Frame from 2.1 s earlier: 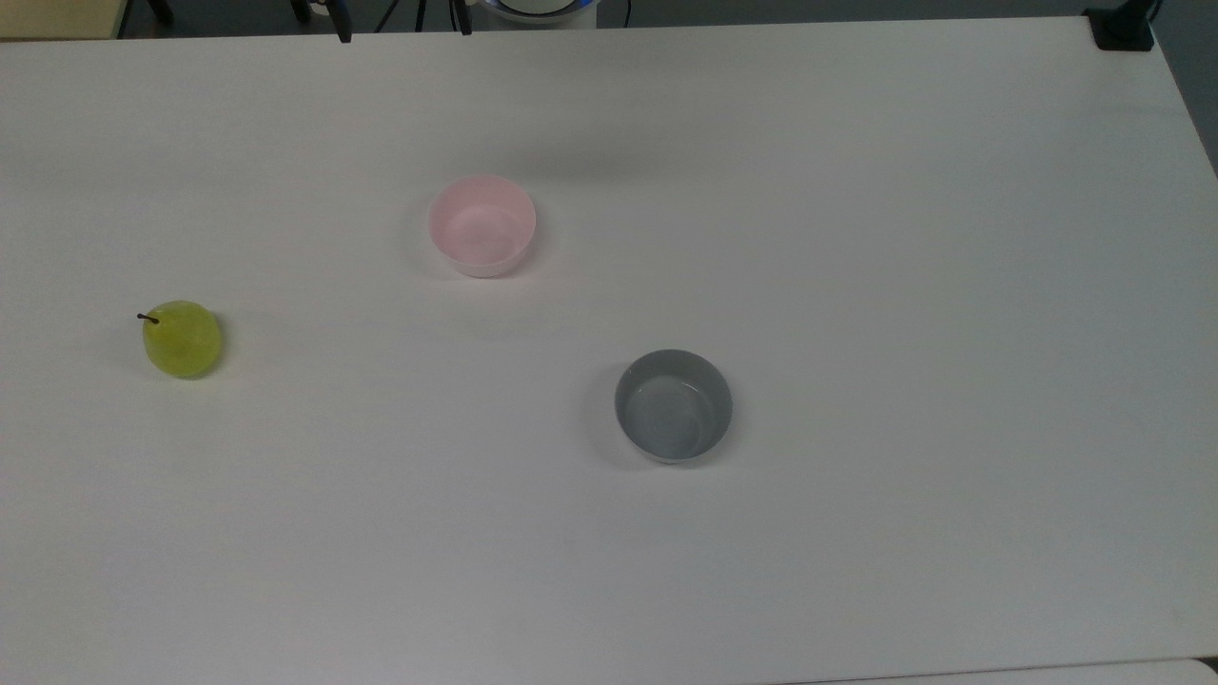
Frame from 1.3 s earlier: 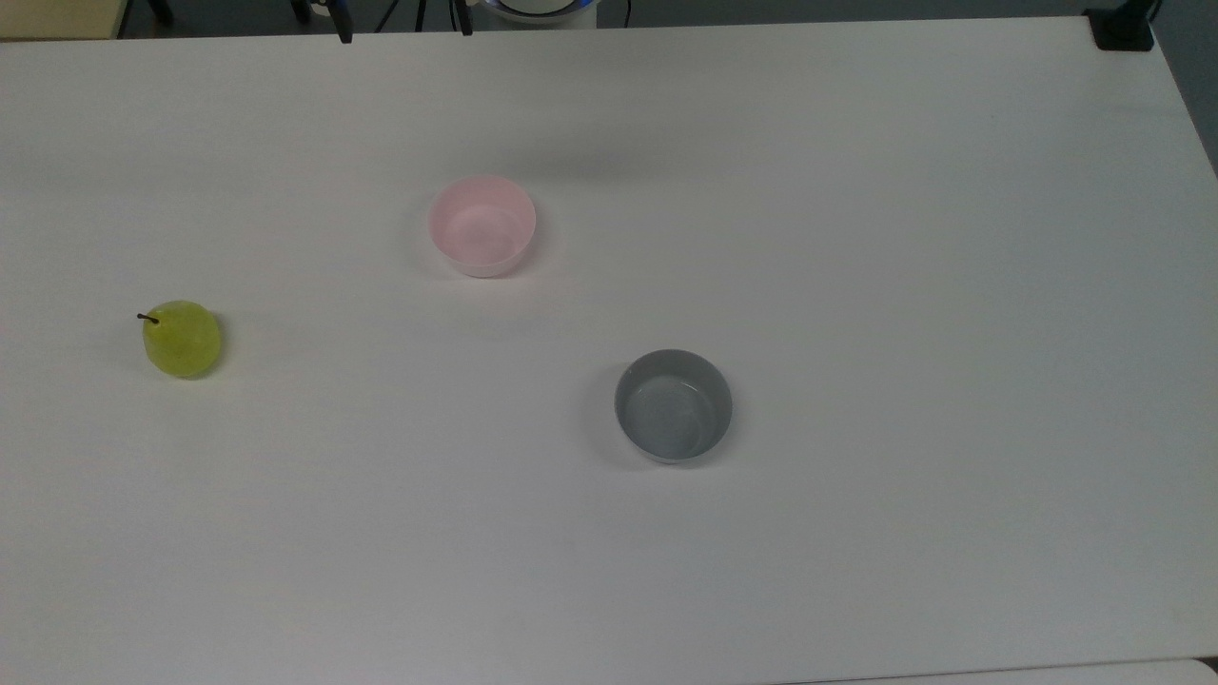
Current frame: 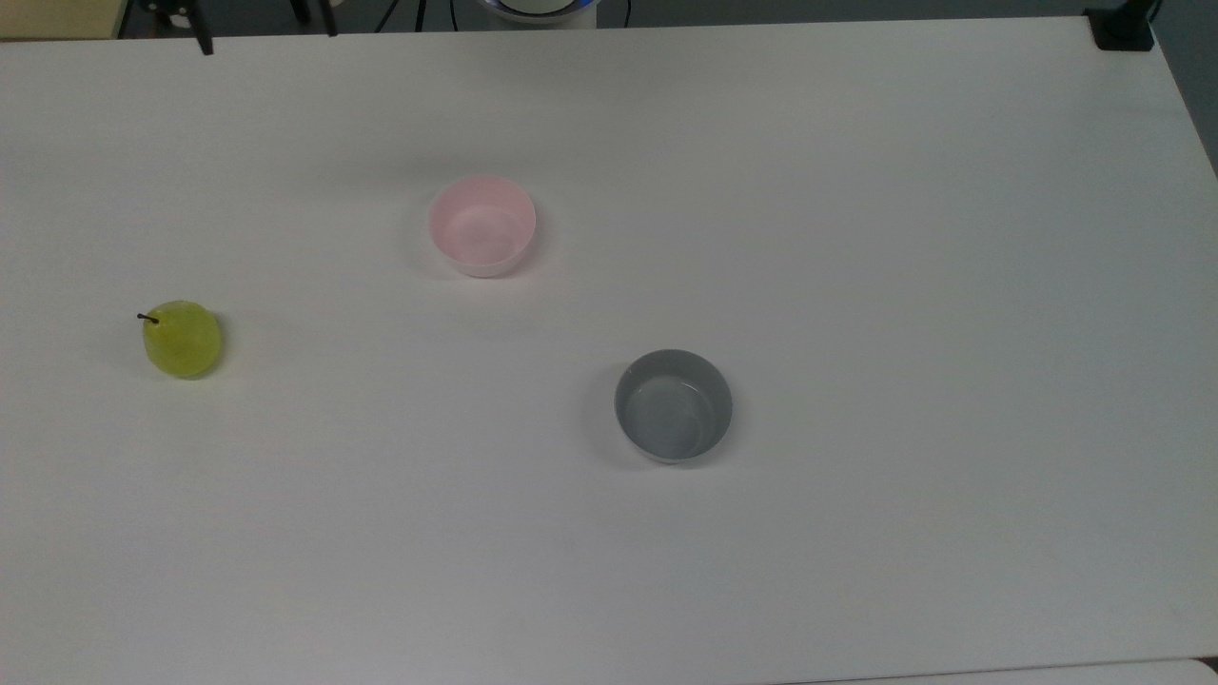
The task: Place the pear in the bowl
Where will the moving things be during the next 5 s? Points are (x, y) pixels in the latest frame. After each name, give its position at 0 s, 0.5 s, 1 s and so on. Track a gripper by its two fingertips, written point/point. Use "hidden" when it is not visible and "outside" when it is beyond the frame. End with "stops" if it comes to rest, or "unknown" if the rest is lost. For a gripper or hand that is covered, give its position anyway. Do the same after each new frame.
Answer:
green pear: (183, 339) (183, 339) (183, 339) (183, 339) (183, 339) (180, 341) (175, 345) (172, 340) (172, 294) (211, 192) (291, 115)
gripper: (211, 50)/(325, 36) (119, 105)/(234, 98) (102, 201)/(209, 201) (124, 269)/(218, 280) (121, 307)/(213, 320) (126, 333)/(212, 345) (136, 346)/(191, 353) (131, 344)/(186, 352) (127, 300)/(184, 307) (169, 190)/(233, 193) (251, 117)/(315, 113)

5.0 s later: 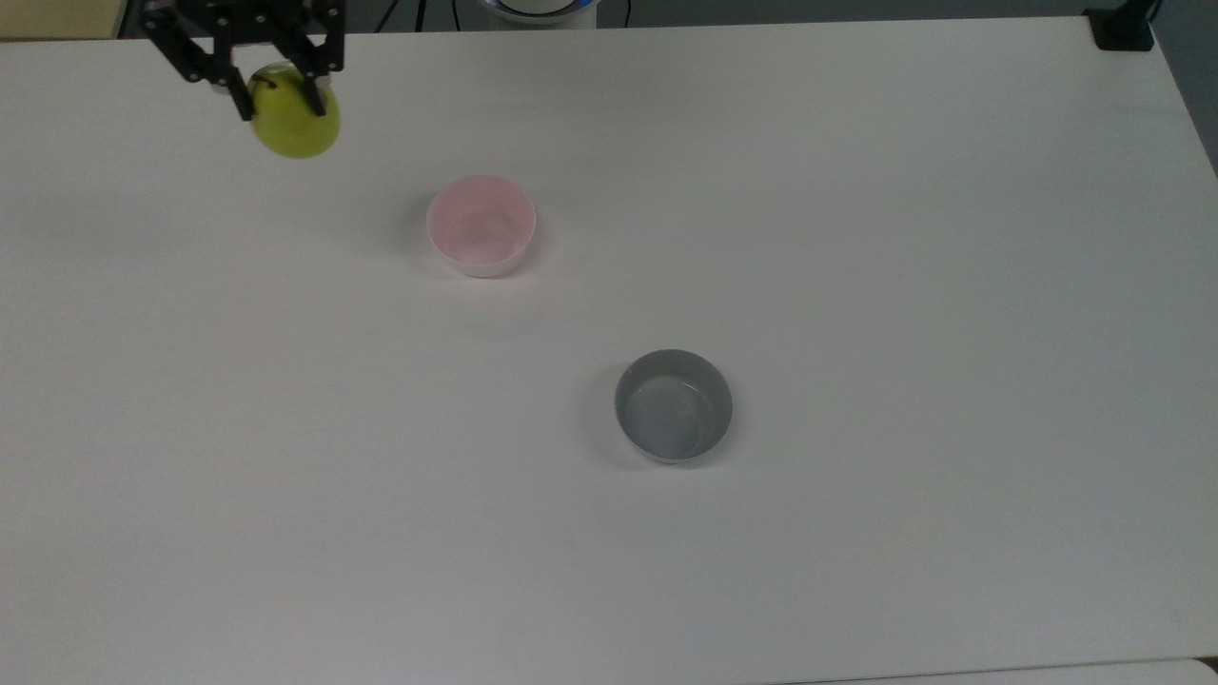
green pear: (293, 112) (400, 79) (465, 87) (496, 152) (494, 195) (478, 213) (469, 220) stops
gripper: (253, 115)/(318, 112) (368, 77)/(433, 71) (436, 90)/(498, 81) (473, 165)/(527, 155) (471, 207)/(522, 198) (452, 227)/(500, 219) (448, 233)/(495, 225) (446, 238)/(497, 229) (425, 234)/(494, 223) (394, 203)/(484, 191) (357, 107)/(459, 106)

